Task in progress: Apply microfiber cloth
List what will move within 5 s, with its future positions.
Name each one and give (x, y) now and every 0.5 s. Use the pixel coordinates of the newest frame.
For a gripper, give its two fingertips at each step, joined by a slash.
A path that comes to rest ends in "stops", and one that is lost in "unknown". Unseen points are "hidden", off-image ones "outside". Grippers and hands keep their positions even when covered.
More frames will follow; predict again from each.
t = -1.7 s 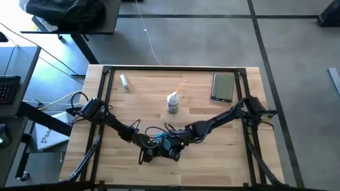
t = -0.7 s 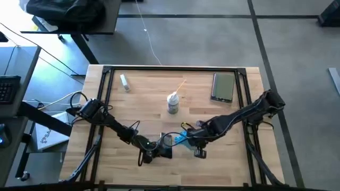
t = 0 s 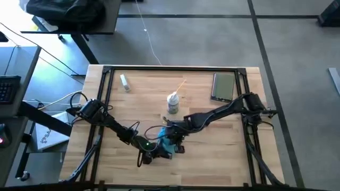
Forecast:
blue microfiber cloth: (167, 141) (162, 135) (168, 140) (164, 139) (161, 140) (165, 136) (172, 141) (172, 141) (169, 130) (178, 127) (167, 145)
smartphone with pink back: (166, 146) (166, 146) (167, 148) (169, 149) (168, 150) (168, 149) (169, 144) (169, 144) (170, 146) (171, 150) (171, 153)
left gripper: (169, 156)/(169, 154) (169, 156)/(169, 154) (170, 157)/(170, 155) (171, 158)/(171, 156) (171, 159)/(171, 157) (171, 159)/(171, 157) (173, 155)/(173, 153) (173, 154)/(173, 152) (173, 155)/(173, 154) (173, 161)/(173, 159) (172, 164)/(172, 162)
right gripper: (165, 137)/(166, 140) (161, 134)/(162, 136) (166, 140)/(166, 142) (164, 140)/(164, 142) (162, 142)/(162, 144) (165, 141)/(165, 143) (171, 144)/(171, 146) (170, 144)/(169, 146) (169, 134)/(168, 136) (181, 131)/(180, 133) (167, 145)/(167, 147)

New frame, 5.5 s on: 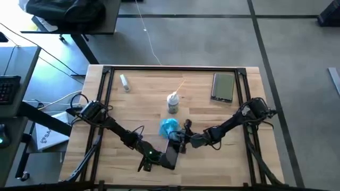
blue microfiber cloth: (169, 129) (180, 134) (185, 139) (176, 146) (174, 137) (181, 129) (183, 146) (175, 145) (168, 137) (187, 129) (191, 137)
smartphone with pink back: (171, 154) (171, 153) (171, 152) (170, 153) (170, 150) (172, 151) (171, 151) (171, 150) (170, 150) (171, 149) (170, 145)
left gripper: (172, 166)/(172, 163) (172, 165)/(172, 162) (172, 163)/(172, 161) (172, 164)/(171, 162) (172, 160)/(172, 158) (173, 162)/(173, 160) (173, 162)/(173, 160) (173, 161)/(172, 159) (172, 160)/(172, 158) (174, 161)/(173, 159) (175, 152)/(173, 152)
right gripper: (171, 132)/(169, 134) (181, 137)/(180, 139) (184, 141)/(183, 143) (175, 147)/(175, 149) (172, 141)/(172, 143) (183, 134)/(182, 136) (183, 147)/(184, 149) (174, 145)/(174, 147) (167, 137)/(166, 139) (190, 132)/(189, 134) (194, 140)/(193, 143)

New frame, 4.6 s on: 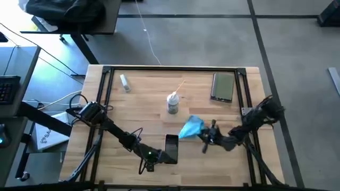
blue microfiber cloth: (192, 127) (191, 140) (188, 143) (180, 140) (179, 138) (179, 138) (178, 139) (178, 139) (178, 138) stops
smartphone with pink back: (171, 149) (170, 144) (169, 147) (170, 140) (169, 146) (169, 149) (169, 149) (171, 150) (170, 148) (166, 142) (164, 137)
left gripper: (174, 161)/(173, 159) (175, 150)/(173, 150) (173, 153)/(171, 152) (172, 141)/(172, 145) (171, 148)/(170, 152) (170, 148)/(169, 153) (170, 146)/(170, 153) (172, 147)/(172, 153) (172, 146)/(171, 150) (169, 141)/(168, 144) (164, 138)/(165, 140)
right gripper: (195, 131)/(194, 133) (194, 143)/(193, 145) (186, 141)/(185, 142) (180, 138)/(178, 140) (175, 139)/(174, 141) (174, 142)/(173, 145) (174, 143)/(174, 145) (174, 143)/(173, 145) (174, 142)/(174, 144) (177, 136)/(176, 138) (176, 134)/(175, 136)

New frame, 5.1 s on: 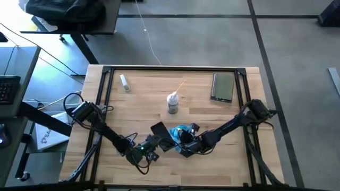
blue microfiber cloth: (181, 137) (178, 138) (169, 142) (169, 142) (171, 140) (177, 138) (184, 137) (176, 139) (169, 142) (169, 139) (168, 136)
smartphone with pink back: (163, 136) (163, 135) (167, 138) (167, 136) (167, 136) (168, 138) (168, 140) (169, 143) (169, 146) (169, 143) (169, 138)
left gripper: (164, 137)/(164, 139) (163, 135)/(164, 137) (166, 139)/(167, 141) (166, 137)/(166, 140) (166, 137)/(166, 139) (166, 139)/(167, 141) (166, 141)/(167, 143) (168, 144)/(168, 146) (169, 147)/(168, 150) (168, 144)/(168, 146) (168, 138)/(168, 140)
right gripper: (176, 134)/(175, 136) (177, 135)/(176, 137) (166, 140)/(166, 142) (167, 139)/(166, 141) (169, 137)/(168, 140) (177, 136)/(176, 138) (184, 135)/(183, 137) (175, 138)/(175, 141) (167, 142)/(166, 144) (166, 139)/(166, 141) (166, 136)/(165, 138)

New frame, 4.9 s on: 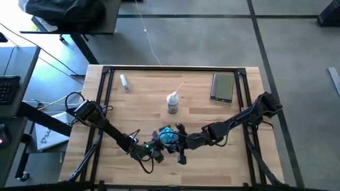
blue microfiber cloth: (168, 136) (168, 136) (179, 142) (181, 127) (170, 128) (178, 128) (175, 127) (170, 127) (168, 126) (168, 125) (169, 123)
smartphone with pink back: (169, 140) (168, 131) (165, 127) (166, 134) (165, 139) (164, 139) (165, 139) (166, 139) (167, 137) (167, 136) (168, 134)
left gripper: (168, 140)/(168, 142) (166, 130)/(168, 132) (167, 126)/(167, 127) (169, 137)/(167, 134) (168, 138)/(166, 136) (169, 138)/(166, 136) (169, 138)/(167, 136) (169, 137)/(167, 135) (170, 136)/(168, 134) stops
right gripper: (166, 136)/(165, 138) (166, 136)/(166, 138) (179, 137)/(178, 139) (182, 128)/(181, 130) (171, 129)/(170, 131) (178, 129)/(177, 131) (175, 129)/(174, 131) (170, 128)/(168, 131) (168, 128)/(167, 130) (168, 127)/(167, 129) (170, 125)/(168, 127)

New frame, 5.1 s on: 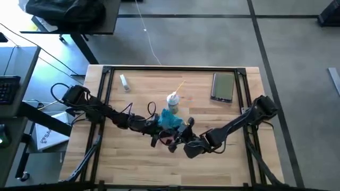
blue microfiber cloth: (171, 121) (177, 118) (177, 123) (171, 122) (167, 112) (171, 111) (177, 113) (179, 111) (191, 114) (199, 118) (215, 122)
smartphone with pink back: (168, 133) (170, 135) (169, 133) (169, 130) (169, 124) (169, 125) (167, 125) (166, 132) (161, 130) (160, 128) (163, 126)
left gripper: (171, 134)/(169, 132) (171, 138)/(169, 135) (172, 134)/(170, 132) (172, 130)/(170, 128) (172, 126)/(170, 124) (171, 128)/(169, 126) (169, 127)/(167, 125) (168, 134)/(167, 131) (162, 131)/(161, 131) (160, 126)/(159, 129) (163, 124)/(162, 127)
right gripper: (171, 124)/(169, 126) (178, 122)/(177, 124) (177, 125)/(175, 128) (171, 124)/(169, 126) (168, 115)/(166, 117) (172, 113)/(171, 115) (178, 116)/(177, 118) (181, 114)/(180, 116) (193, 116)/(191, 118) (200, 119)/(198, 121) (213, 120)/(211, 122)

